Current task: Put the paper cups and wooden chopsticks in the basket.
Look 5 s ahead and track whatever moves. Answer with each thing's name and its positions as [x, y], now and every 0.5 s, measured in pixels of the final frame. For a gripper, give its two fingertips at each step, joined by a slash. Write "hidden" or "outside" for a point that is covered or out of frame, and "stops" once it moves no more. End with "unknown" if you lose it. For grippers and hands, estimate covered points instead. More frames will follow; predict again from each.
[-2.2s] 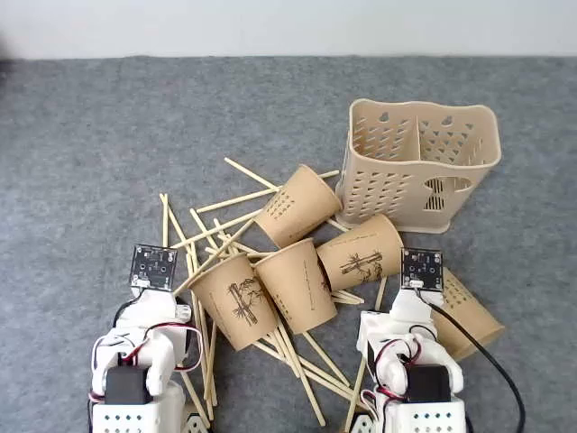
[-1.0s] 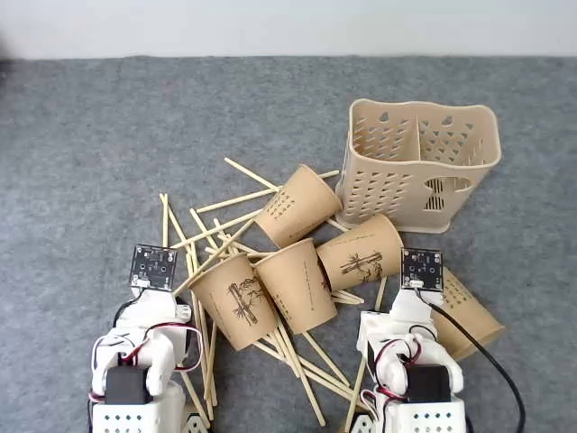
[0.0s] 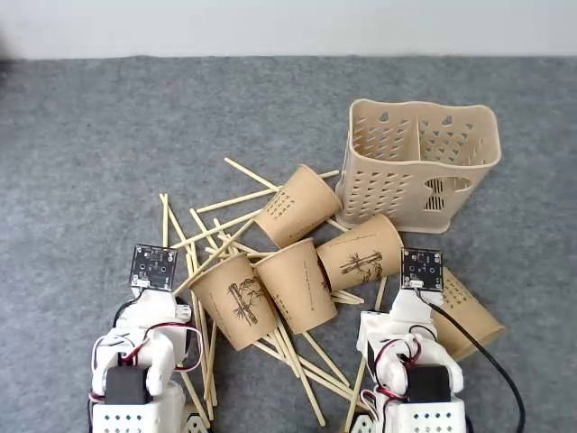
brown paper cup: [455, 312] [455, 312] [455, 312] [455, 312] [455, 313] [452, 315] [465, 304] [502, 274] [539, 244] [546, 211] [510, 175]
brown paper cup: [362, 253] [362, 253] [362, 253] [362, 253] [362, 253] [362, 253] [360, 252] [356, 252] [351, 251] stops
brown paper cup: [297, 285] [297, 285] [297, 285] [297, 285] [297, 285] [297, 285] [295, 285] [290, 285] [285, 284] stops
right gripper: [400, 312]/[408, 312] [400, 312]/[408, 312] [400, 312]/[408, 312] [423, 301]/[431, 302] [452, 299]/[461, 302] [466, 311]/[481, 320] [476, 308]/[499, 321] [510, 289]/[528, 299] [545, 270]/[558, 277] [552, 235]/[561, 238] [517, 174]/[526, 175]

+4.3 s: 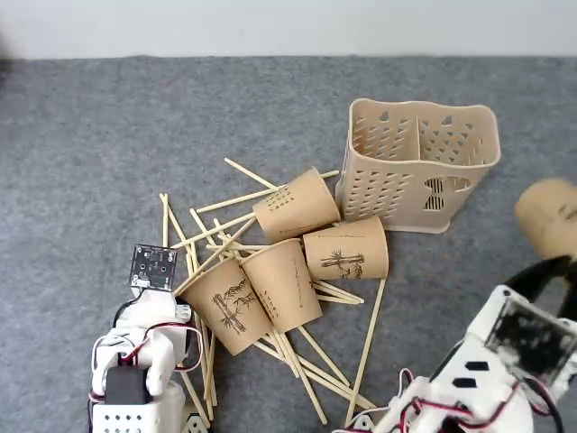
brown paper cup: [561, 226] [525, 189] [489, 153] [475, 122] [483, 110] [468, 128] [453, 151] stops
right gripper: [566, 259]/[575, 263] [531, 198]/[540, 200] [495, 137]/[504, 136] [477, 88]/[486, 85] [476, 72]/[486, 69] [461, 88]/[484, 74] [446, 137]/[487, 115] [438, 220]/[479, 216] [392, 246]/[429, 242] [378, 243]/[414, 239] [373, 249]/[400, 244]

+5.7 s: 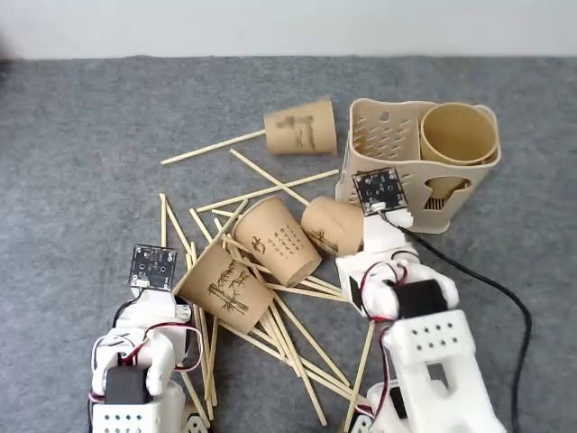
brown paper cup: [344, 233] [357, 214] [418, 153] [517, 106] [492, 115] [462, 129] [456, 139] stops
right gripper: [371, 249]/[380, 247] [369, 248]/[379, 244] [434, 197]/[443, 193] [514, 143]/[523, 138] [502, 141]/[534, 121] [463, 164]/[523, 128] [380, 215]/[434, 192] [293, 244]/[341, 216] [257, 255]/[303, 224] [257, 260]/[301, 230] [258, 261]/[300, 232]

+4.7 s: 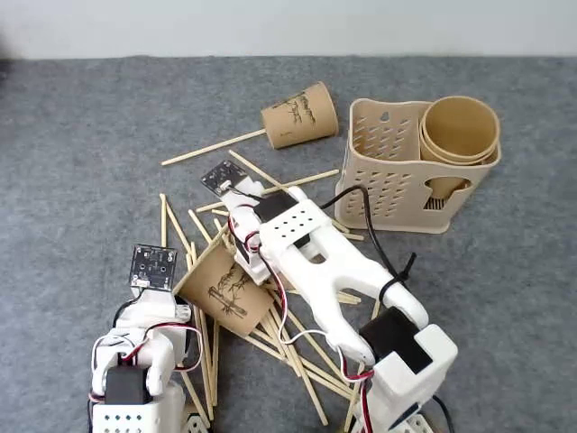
brown paper cup: [276, 244] [272, 235] [290, 193] [404, 156] [441, 157] [475, 108] [476, 90] [477, 96] [479, 101] stops
right gripper: [259, 262]/[300, 233] [257, 254]/[299, 224] [276, 219]/[324, 189] [376, 185]/[444, 168] [406, 187]/[480, 177] [434, 131]/[514, 124] [438, 106]/[514, 101] [437, 116]/[524, 119] [438, 113]/[527, 120] [456, 88]/[487, 89] [502, 64]/[517, 64]

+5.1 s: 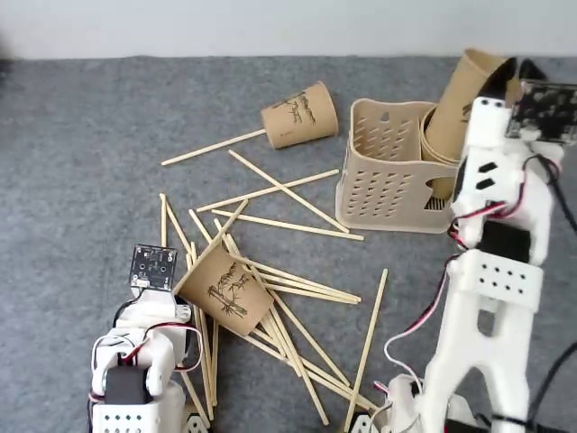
brown paper cup: [476, 104] [460, 126] stops
brown paper cup: [225, 290] [225, 290] [225, 290] [225, 290] [225, 290] [225, 290] [225, 290] [224, 291] [223, 292] [223, 291] [229, 277]
wooden chopstick: [198, 262] [198, 262] [198, 262] [198, 262] [198, 262] [198, 262] [198, 262] [153, 274] [97, 289] [62, 299] [61, 300]
left gripper: [162, 307]/[170, 307] [162, 307]/[170, 307] [162, 307]/[170, 307] [162, 307]/[170, 307] [162, 307]/[170, 307] [162, 307]/[170, 307] [162, 307]/[170, 307] [133, 320]/[139, 318] [96, 336]/[102, 333] [74, 346]/[79, 342] [74, 346]/[79, 342]
right gripper: [513, 59]/[527, 60] [448, 132]/[469, 132] [315, 226]/[361, 212] [242, 293]/[279, 262] [223, 311]/[260, 275] [225, 310]/[263, 274] [225, 309]/[263, 273] [220, 312]/[258, 274] [213, 315]/[251, 275] [212, 318]/[245, 277] [221, 305]/[254, 265]

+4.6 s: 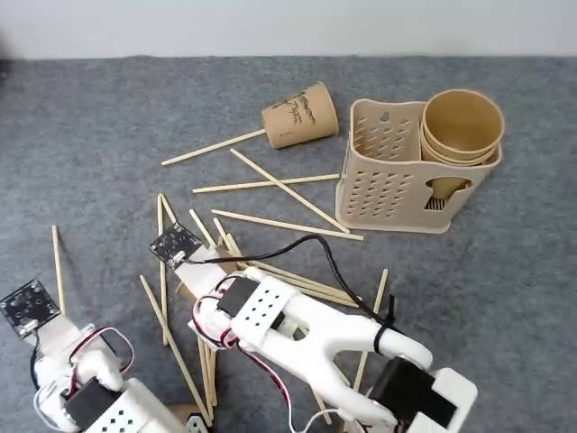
brown paper cup: [223, 290] [231, 274] [239, 257] [368, 167] [497, 77] [486, 90] [509, 79] [508, 74] [484, 93] [473, 117] [469, 125]
right gripper: [213, 318]/[243, 278] [223, 301]/[256, 262] [234, 285]/[269, 245] [344, 186]/[396, 171] [455, 88]/[523, 97] [445, 97]/[521, 114] [455, 91]/[527, 108] [455, 83]/[525, 101] [438, 98]/[525, 114] [437, 100]/[537, 120] [444, 90]/[487, 93]

